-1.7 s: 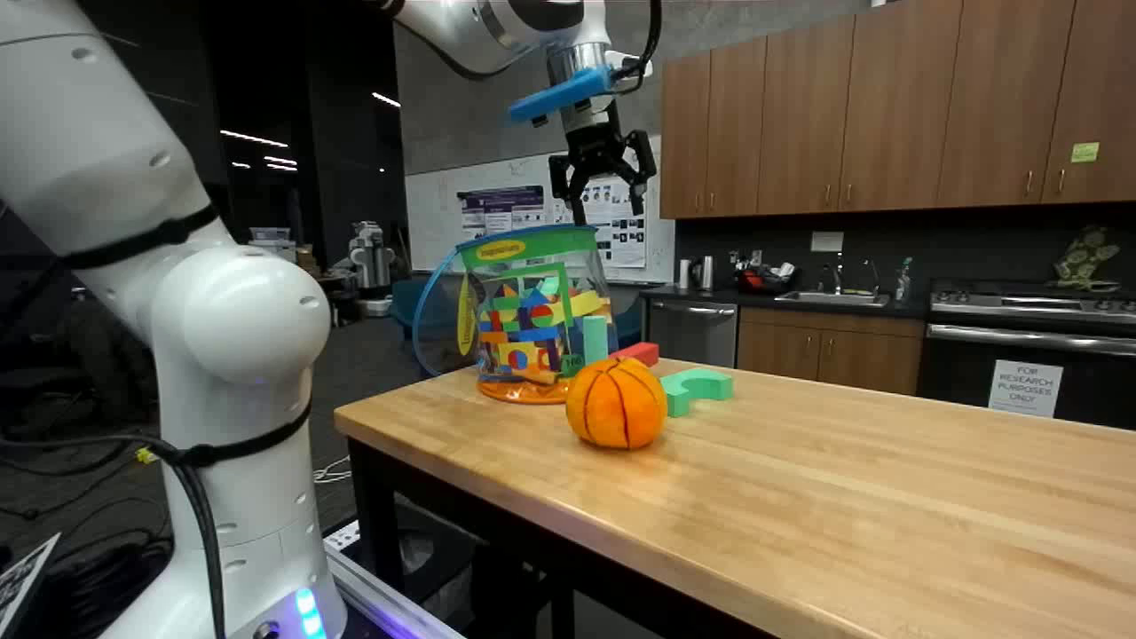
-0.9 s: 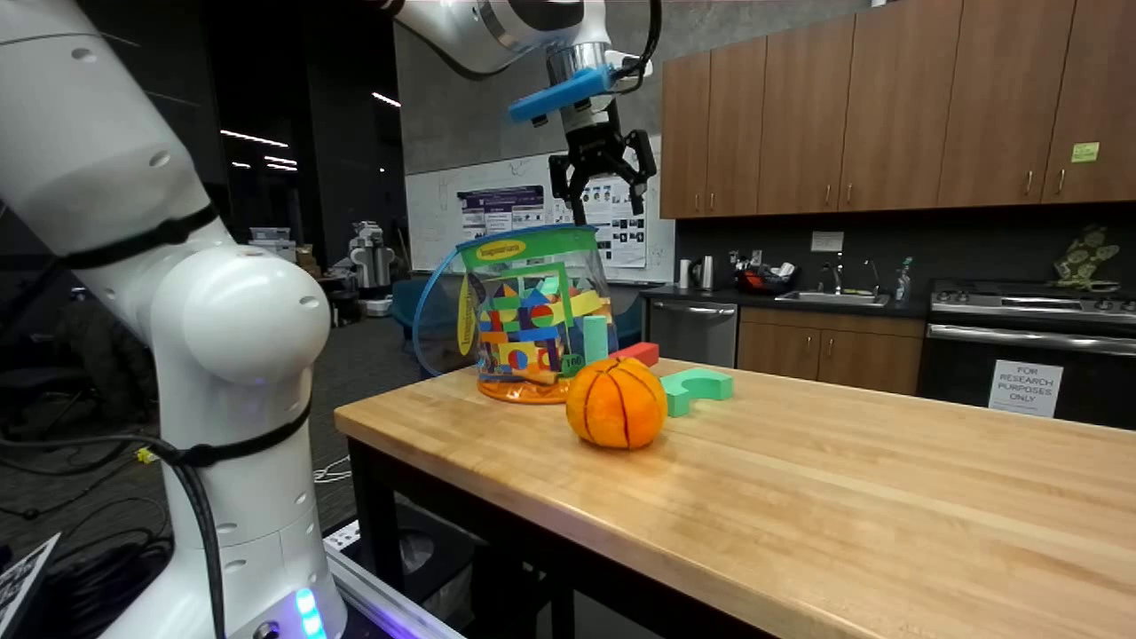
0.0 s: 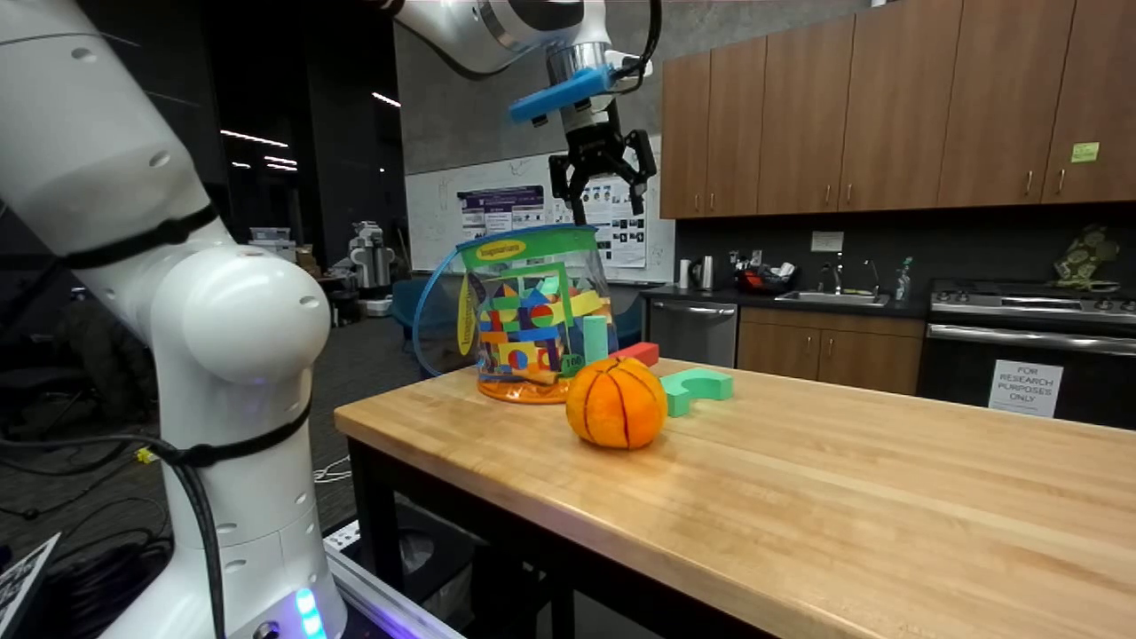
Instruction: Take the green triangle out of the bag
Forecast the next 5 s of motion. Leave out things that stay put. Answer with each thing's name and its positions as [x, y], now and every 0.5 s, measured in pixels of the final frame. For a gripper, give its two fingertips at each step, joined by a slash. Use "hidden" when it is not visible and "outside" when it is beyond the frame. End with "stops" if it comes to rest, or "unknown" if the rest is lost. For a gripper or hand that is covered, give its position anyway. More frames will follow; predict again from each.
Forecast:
gripper: [637, 217]/[584, 228] [636, 218]/[583, 228] [654, 169]/[599, 189] [632, 108]/[583, 135] [607, 97]/[563, 122] [609, 99]/[566, 124] [572, 117]/[534, 138] [571, 119]/[534, 141] [571, 129]/[533, 149] [571, 178]/[533, 192] [573, 193]/[534, 207]

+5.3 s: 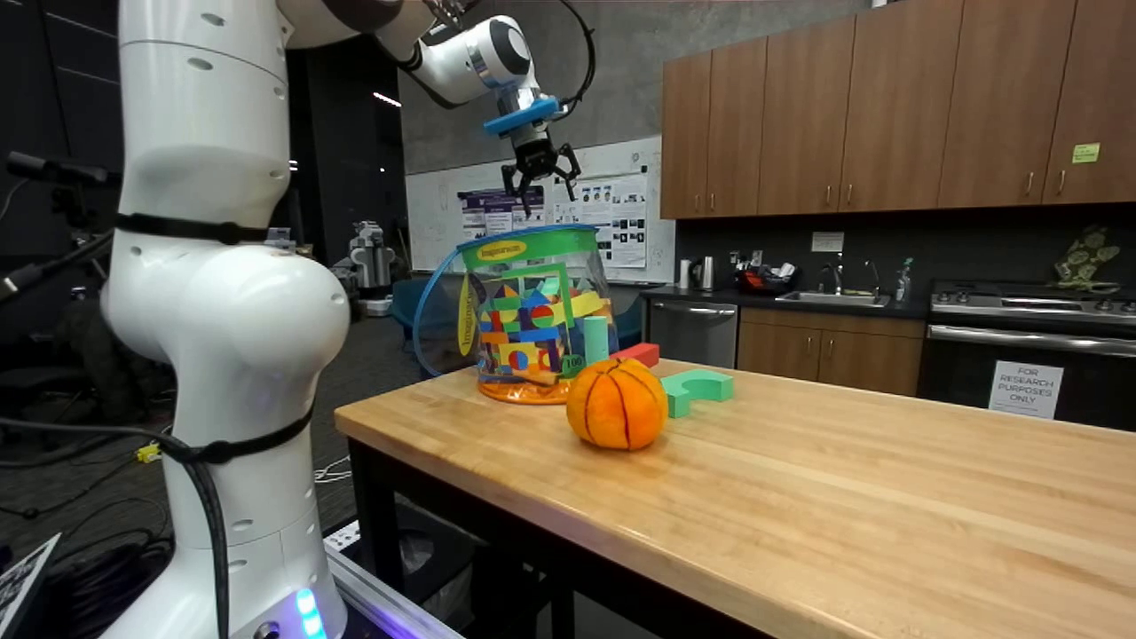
gripper: [571, 201]/[531, 214] [577, 202]/[537, 217] [579, 200]/[540, 217] [580, 201]/[540, 218] [576, 252]/[538, 264] [571, 279]/[534, 290] [572, 281]/[535, 291] [561, 285]/[537, 291] [559, 287]/[543, 291] [559, 287]/[544, 291] [571, 250]/[555, 255]

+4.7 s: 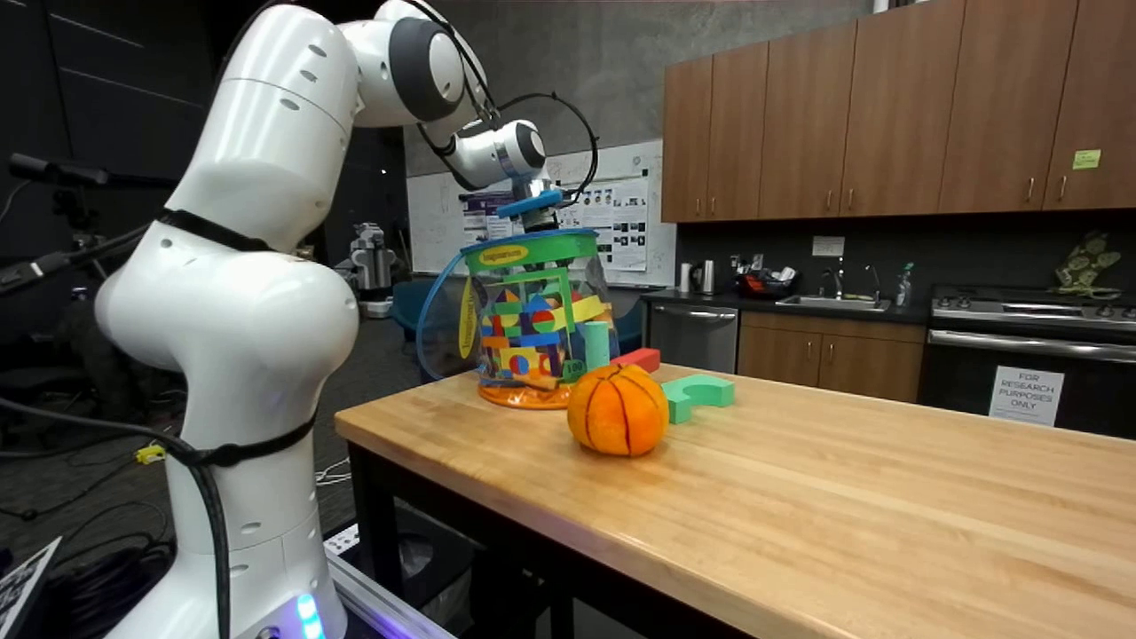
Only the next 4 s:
green triangle block: [548, 289] [559, 258] [566, 234] [577, 219] [599, 200] [621, 219] [631, 273] [627, 309] [621, 330]
gripper: [562, 280]/[546, 284] [575, 230]/[559, 236] [576, 223]/[560, 229] [576, 223]/[562, 228] [609, 184]/[594, 191] [629, 208]/[615, 213] [640, 271]/[629, 272] [631, 305]/[620, 305] [628, 308]/[611, 308]

